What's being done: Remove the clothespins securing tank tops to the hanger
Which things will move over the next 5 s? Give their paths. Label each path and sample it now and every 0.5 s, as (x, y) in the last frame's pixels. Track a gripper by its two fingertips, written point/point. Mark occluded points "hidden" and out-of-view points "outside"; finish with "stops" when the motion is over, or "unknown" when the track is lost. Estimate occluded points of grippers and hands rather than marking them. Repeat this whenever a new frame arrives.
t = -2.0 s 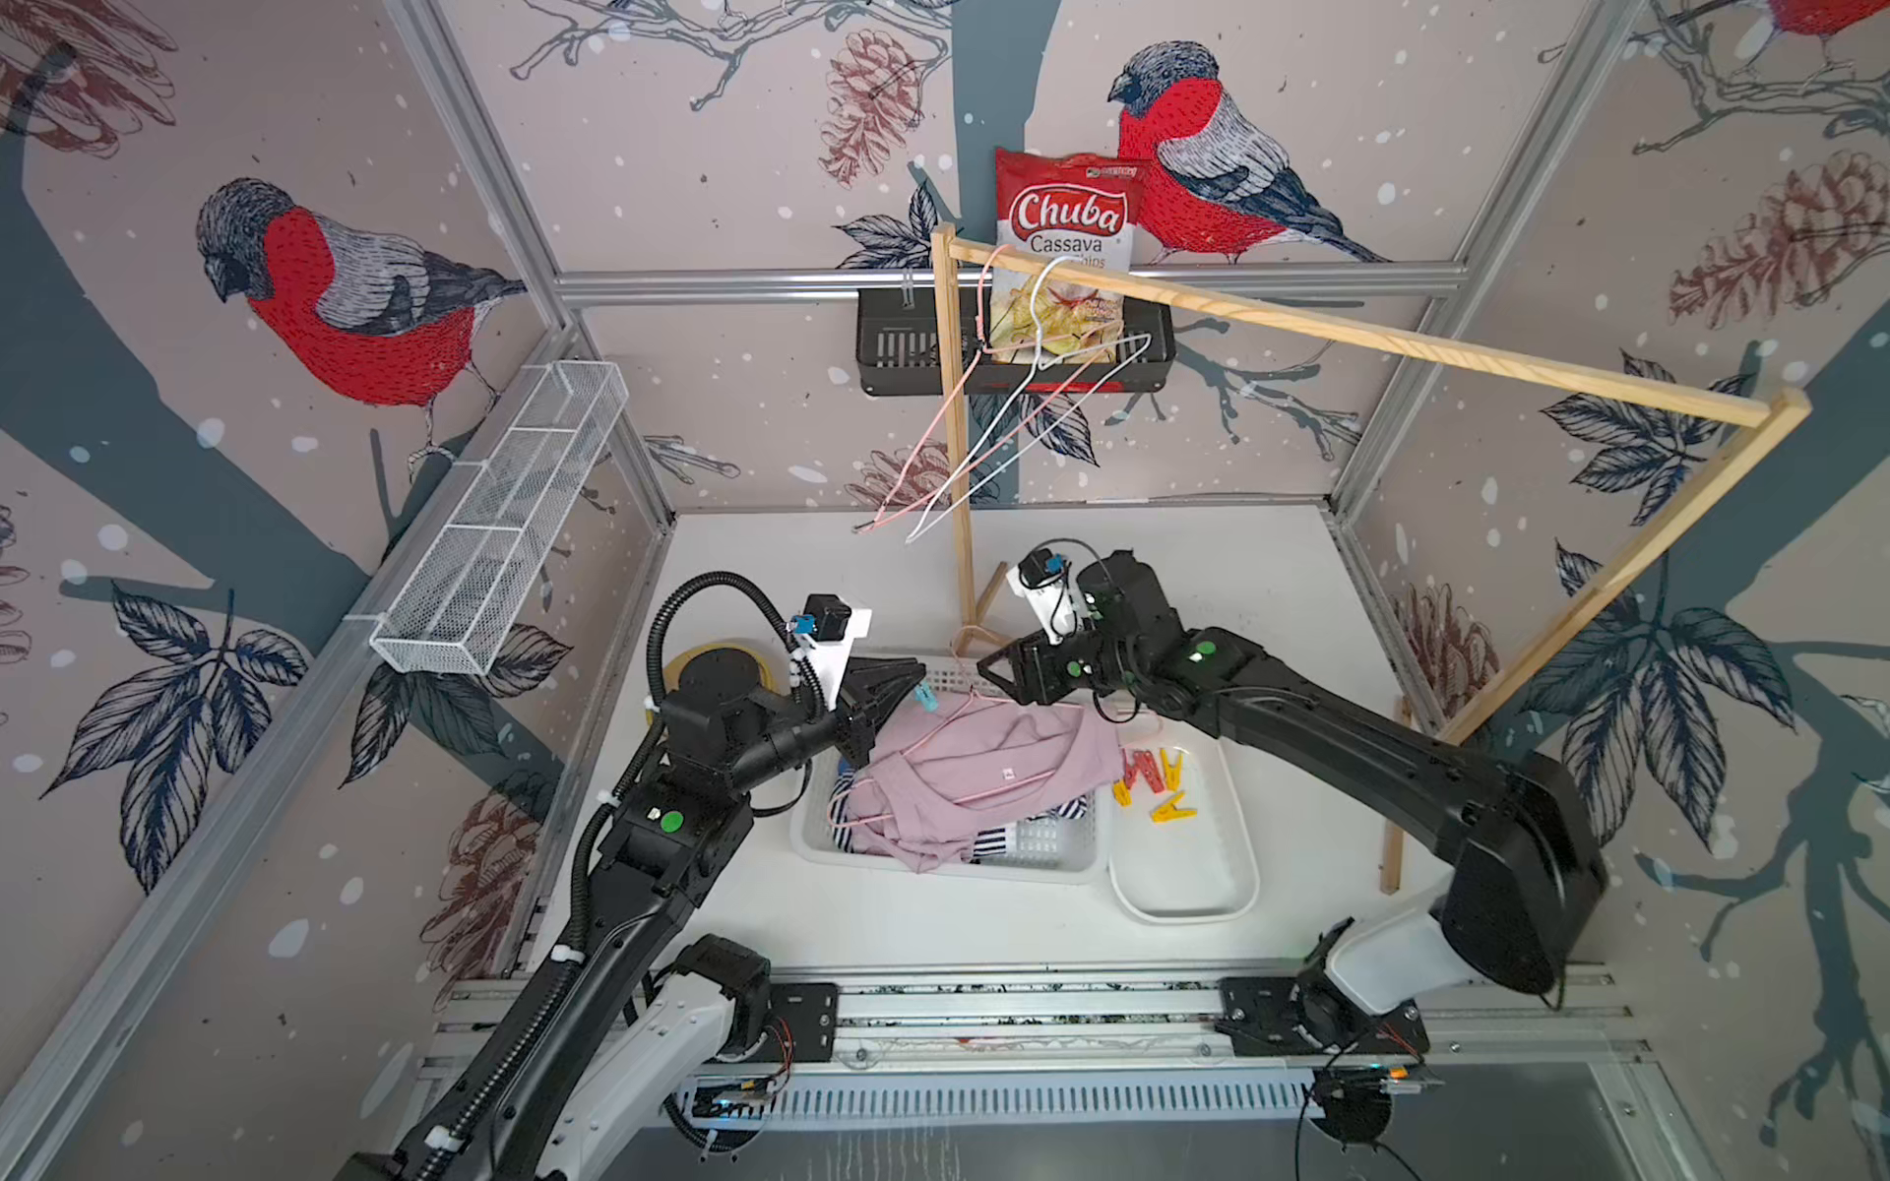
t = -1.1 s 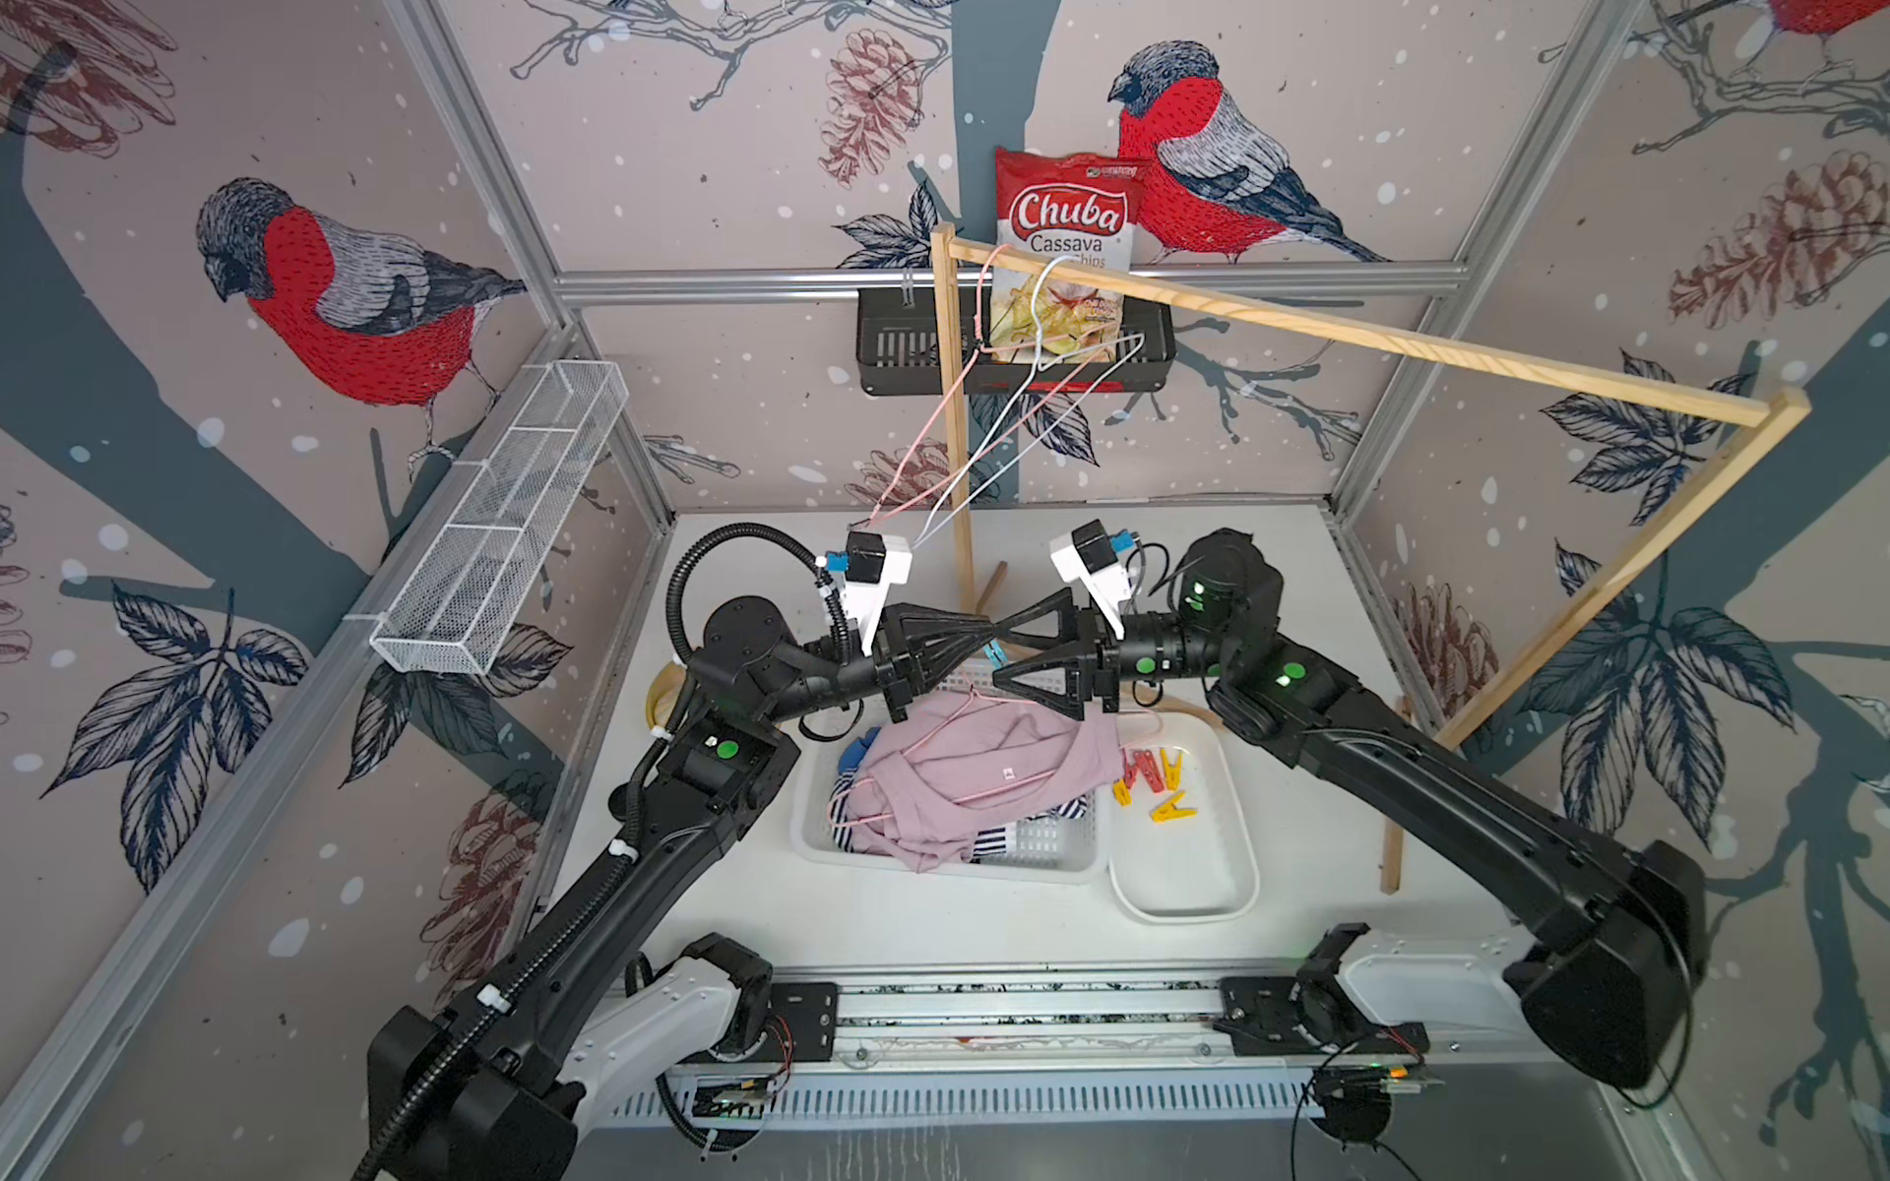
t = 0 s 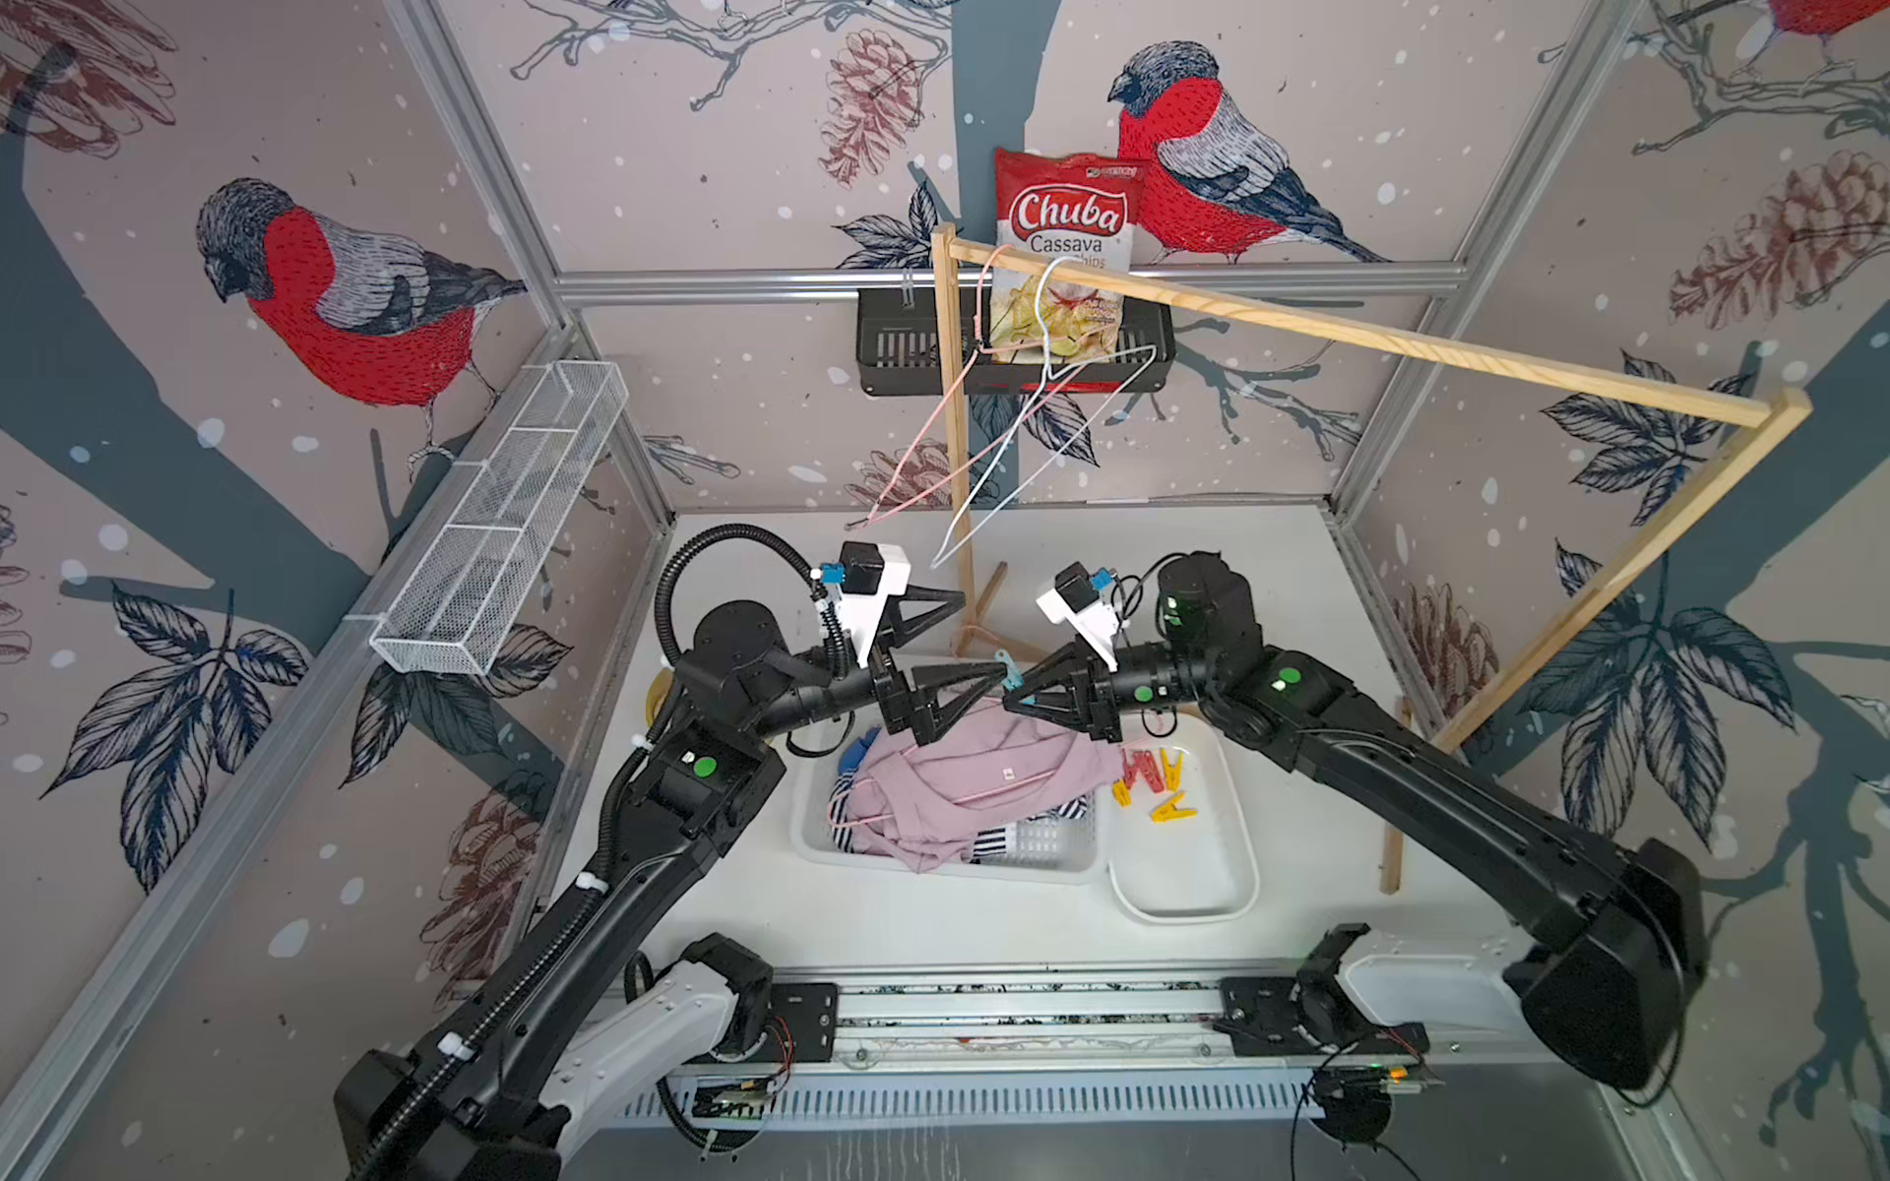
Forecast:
light blue clothespin: (1013, 676) (1137, 676) (1175, 741) (1181, 759) (1167, 768) (1163, 779) (1163, 779) (1163, 779) (1163, 779) hidden hidden
pink tank top: (972, 771) (972, 771) (972, 771) (972, 771) (972, 771) (972, 771) (970, 769) (960, 760) (950, 751) (947, 740) (944, 731)
pink wire hanger: hidden hidden hidden hidden hidden hidden (998, 730) (991, 703) (967, 664) (943, 648) (921, 634)
robot's left gripper: (965, 599)/(1002, 666) (927, 625)/(978, 670) (924, 657)/(976, 670) (911, 671)/(964, 660) (939, 668)/(988, 654) (963, 668)/(999, 658) (987, 675)/(990, 674) (974, 633)/(976, 632) (942, 606)/(945, 605) (899, 603)/(902, 603) (870, 589)/(873, 588)
robot's right gripper: (1005, 703)/(1005, 694) (1126, 700)/(1135, 697) (1168, 756)/(1179, 758) (1173, 780)/(1183, 783) (1159, 784)/(1179, 791) (1163, 752)/(1186, 760) (1167, 746)/(1189, 753) (1175, 699)/(1192, 703) (1128, 705)/(1157, 684) (1083, 698)/(1121, 677) (1047, 672)/(1089, 651)

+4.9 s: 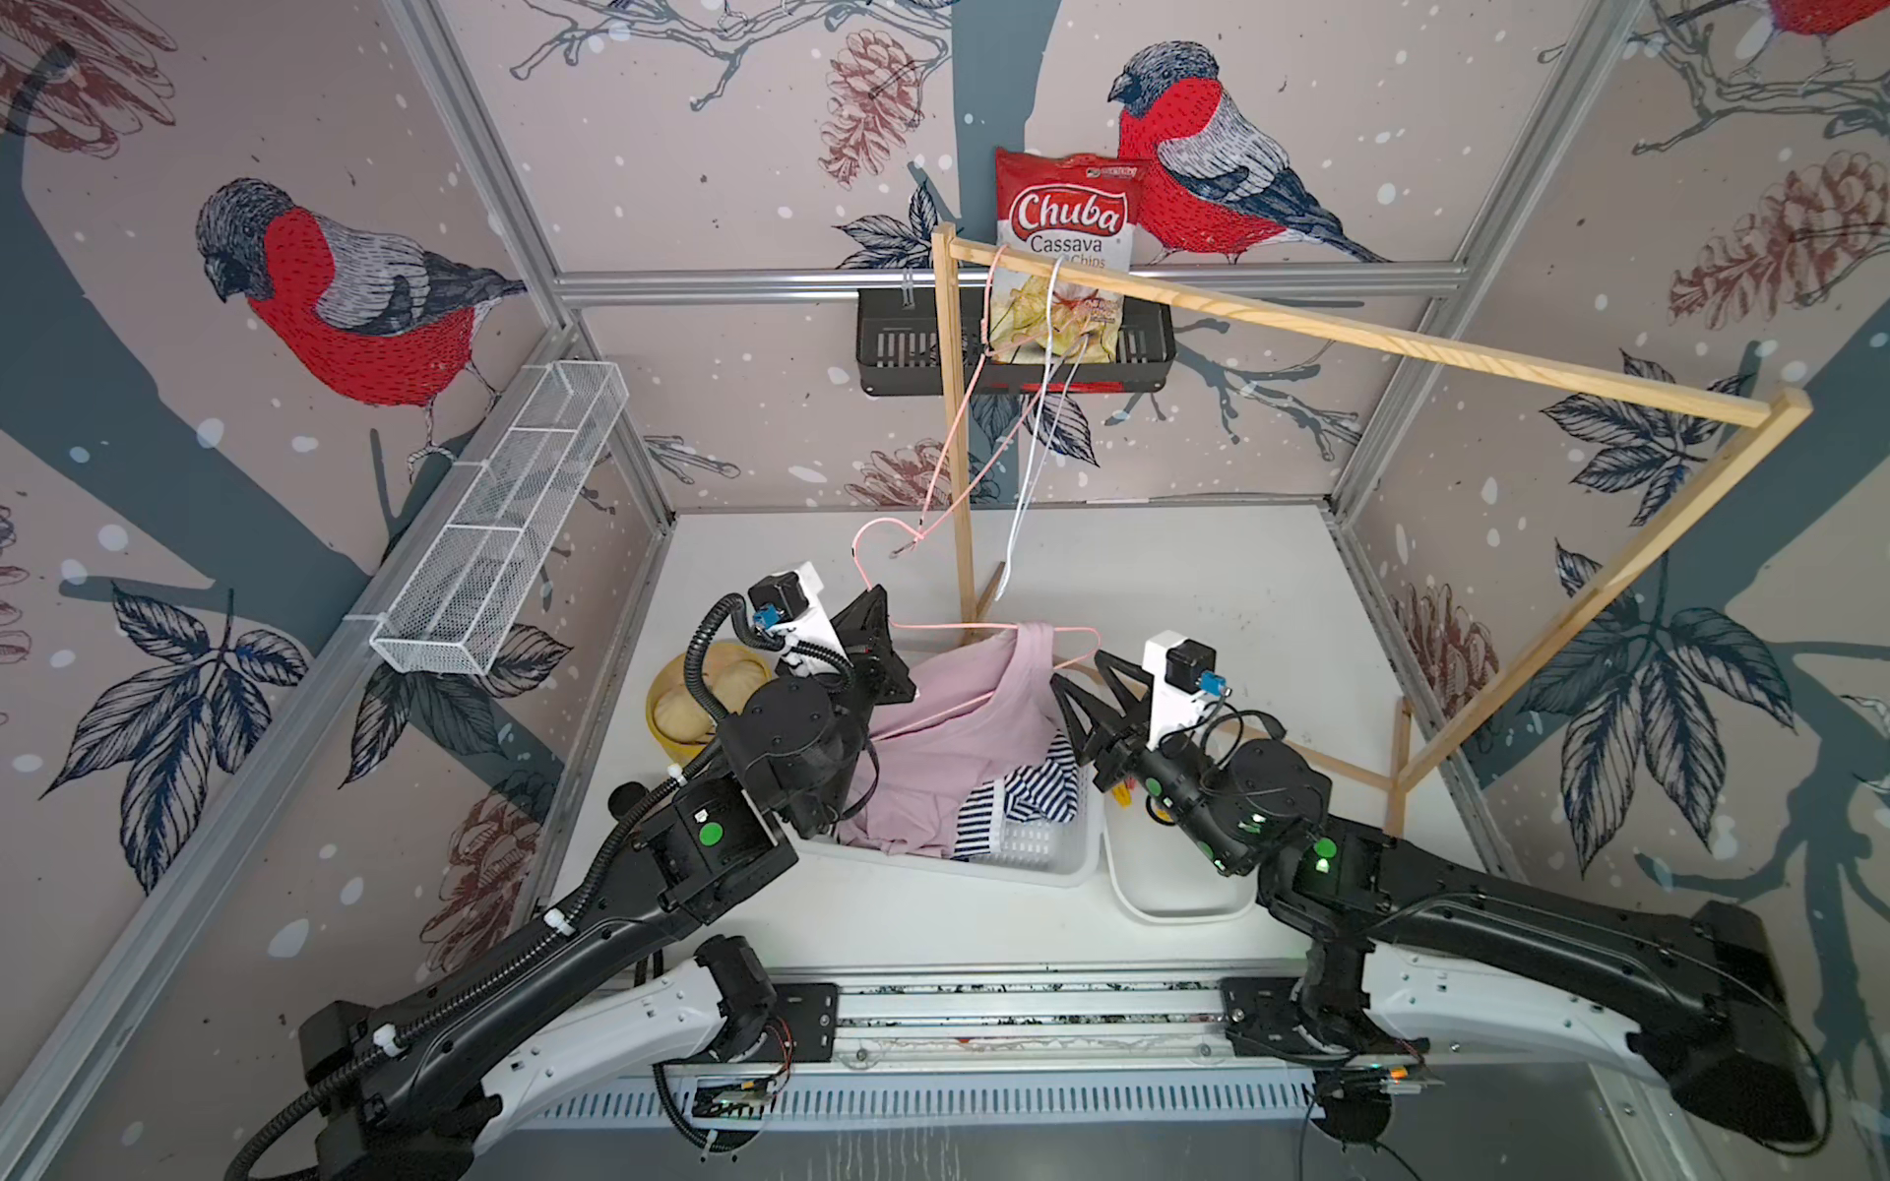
pink wire hanger: (924, 635) (910, 628) (907, 631) (911, 631) (923, 625) (939, 626) (942, 641) (974, 650) (994, 651) (1013, 652) (1031, 655)
robot's left gripper: (874, 592)/(878, 591) (859, 579)/(863, 578) (859, 585)/(863, 584) (846, 587)/(850, 586) (863, 569)/(866, 568) (882, 566)/(886, 566) (914, 581)/(918, 582) (960, 579)/(964, 580) (939, 550)/(982, 570) (839, 580)/(912, 603) (938, 612)/(994, 636)
robot's right gripper: (1055, 678)/(1095, 657) (1010, 661)/(1052, 639) (1037, 634)/(1041, 631) (1162, 608)/(1165, 608) (1038, 702)/(1046, 698) (1094, 697)/(1124, 670) (1035, 645)/(1063, 601) (998, 661)/(1011, 631) (1000, 665)/(1002, 660) (1029, 649)/(1031, 644) (1044, 639)/(1046, 634)

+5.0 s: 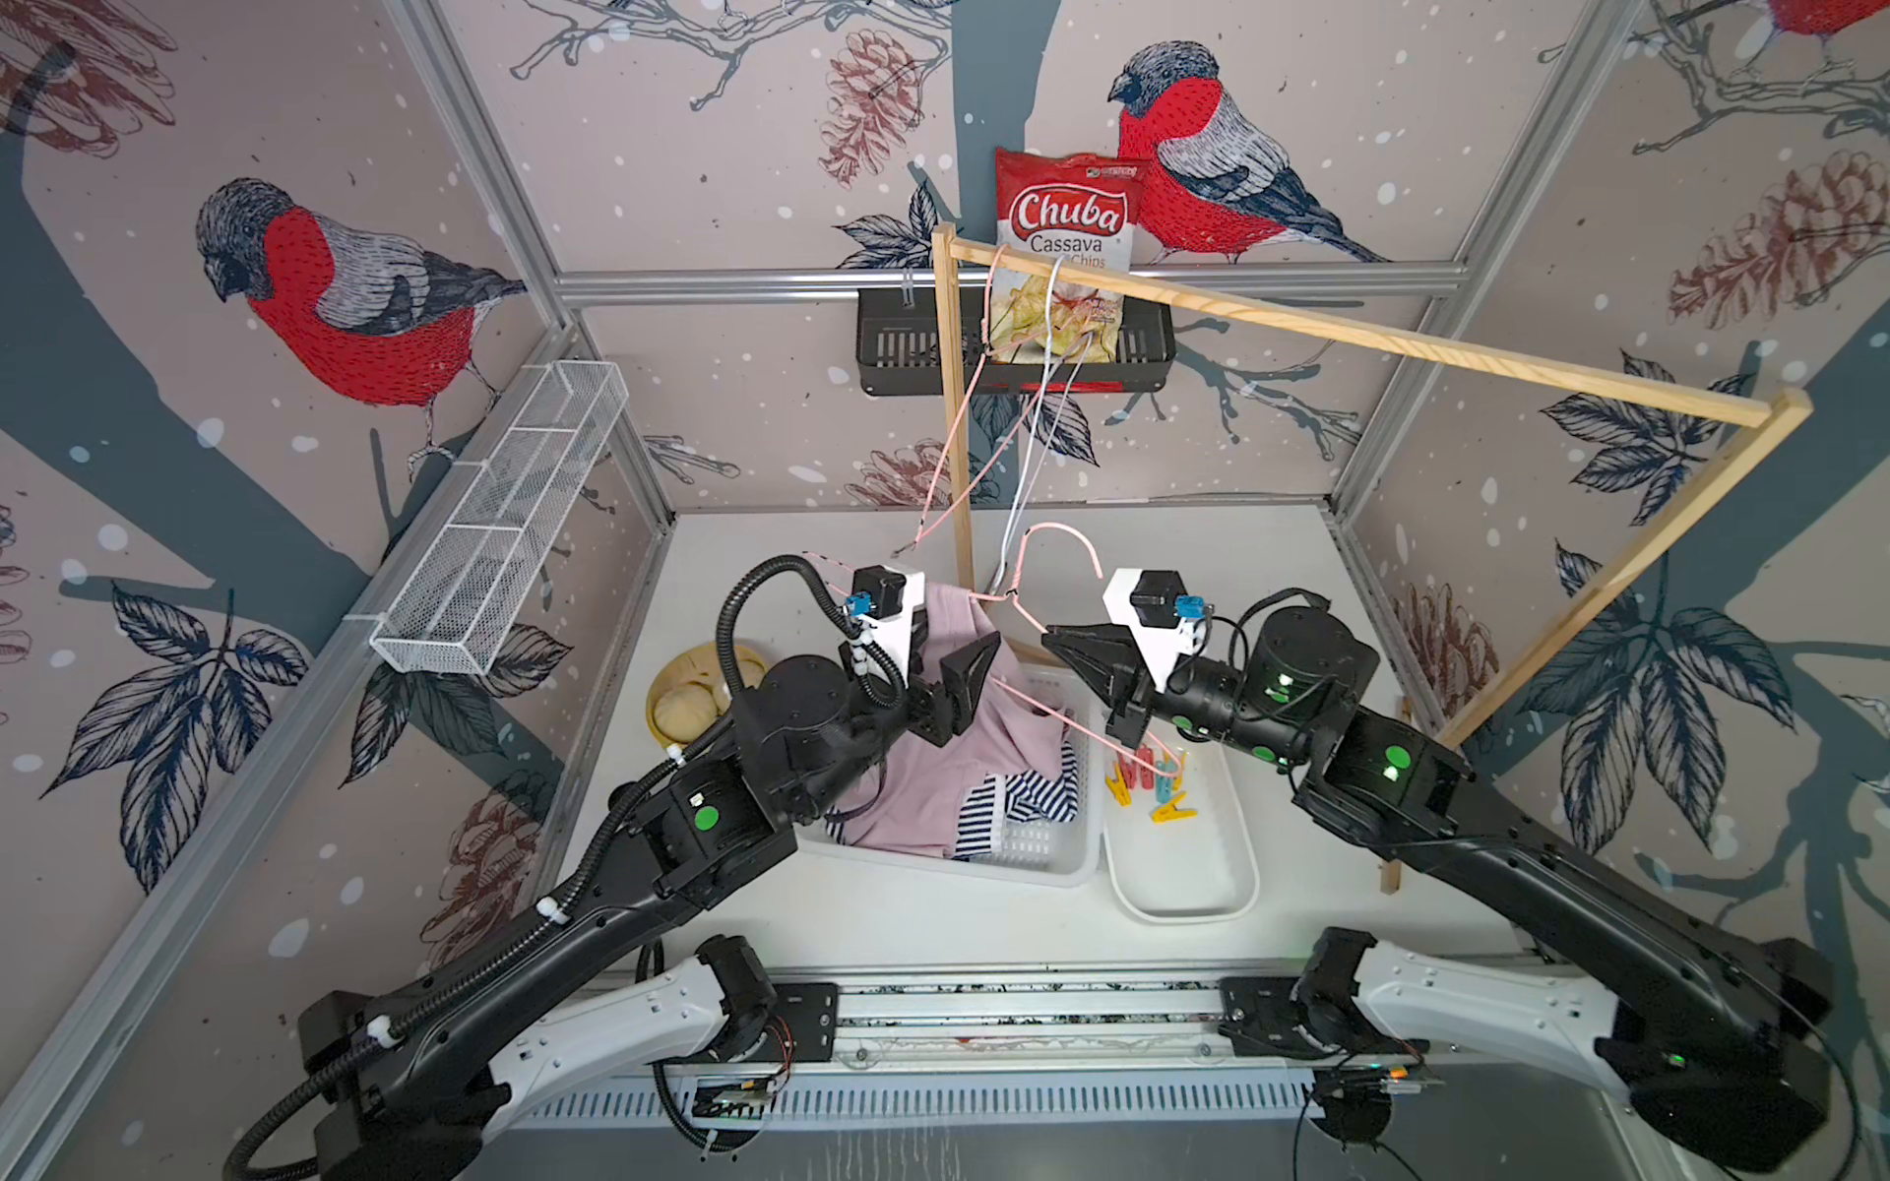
pink wire hanger: (1031, 655) (1034, 670) (1050, 668) (1083, 642) (1117, 615) (1132, 605) (1118, 618) (1104, 632) (1093, 700) (1087, 732) (1101, 753)
robot's left gripper: (938, 612)/(994, 636) (928, 600)/(933, 602) (789, 593)/(793, 593) (875, 609)/(878, 610) (1030, 683)/(1032, 685) (1016, 753)/(1018, 755) (944, 707)/(1014, 744) (871, 678)/(943, 733) (851, 673)/(929, 744) (953, 690)/(991, 778) (1006, 769)/(1006, 773)
robot's right gripper: (1044, 639)/(1046, 634) (1053, 639)/(1056, 634) (1100, 680)/(1102, 674) (1209, 673)/(1212, 667) (1218, 626)/(1223, 621) (1168, 622)/(1172, 617) (1139, 624)/(1142, 618) (1147, 624)/(1149, 618) (1157, 698)/(1158, 692) (1160, 732)/(1159, 725) (1164, 752)/(1164, 745)

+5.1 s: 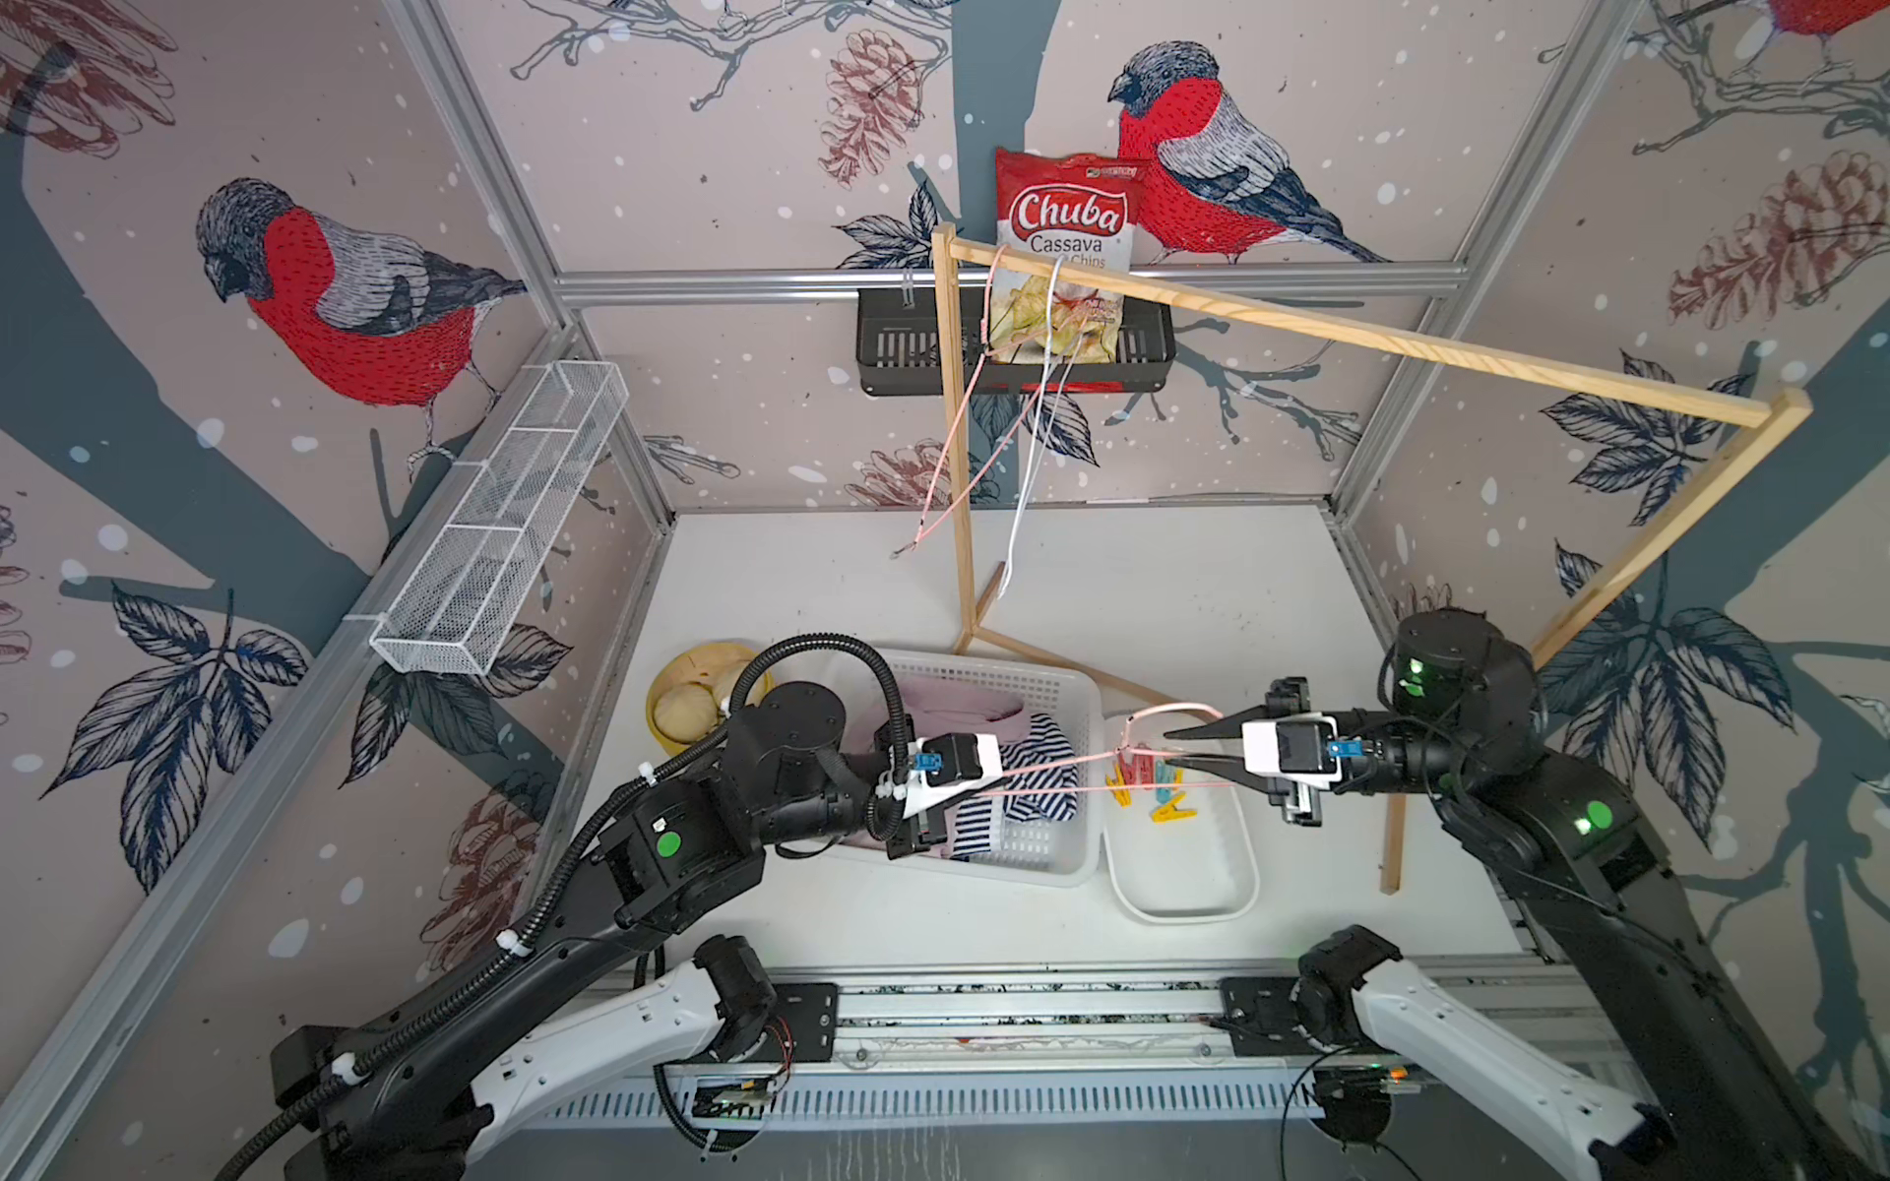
pink wire hanger: (1105, 759) (1128, 679) (1146, 472) (1155, 419) (1155, 451) stops
robot's left gripper: (1007, 771)/(1008, 778) (1012, 718)/(1013, 722) (1065, 557)/(1068, 560) (1104, 494)/(1108, 495) (1088, 514)/(1135, 537) (963, 595)/(1037, 676) (851, 676)/(932, 723) (771, 697)/(854, 699) (703, 689)/(784, 671) (712, 688)/(790, 674) (735, 670)/(811, 665)
robot's right gripper: (1167, 762)/(1166, 737) (1209, 778)/(1256, 659) (1225, 660)/(1298, 572) (1197, 654)/(1266, 576) (1192, 653)/(1261, 580) (1201, 618)/(1289, 580) (1262, 636)/(1344, 646) (1256, 662)/(1330, 678) (1242, 663)/(1317, 674) stops

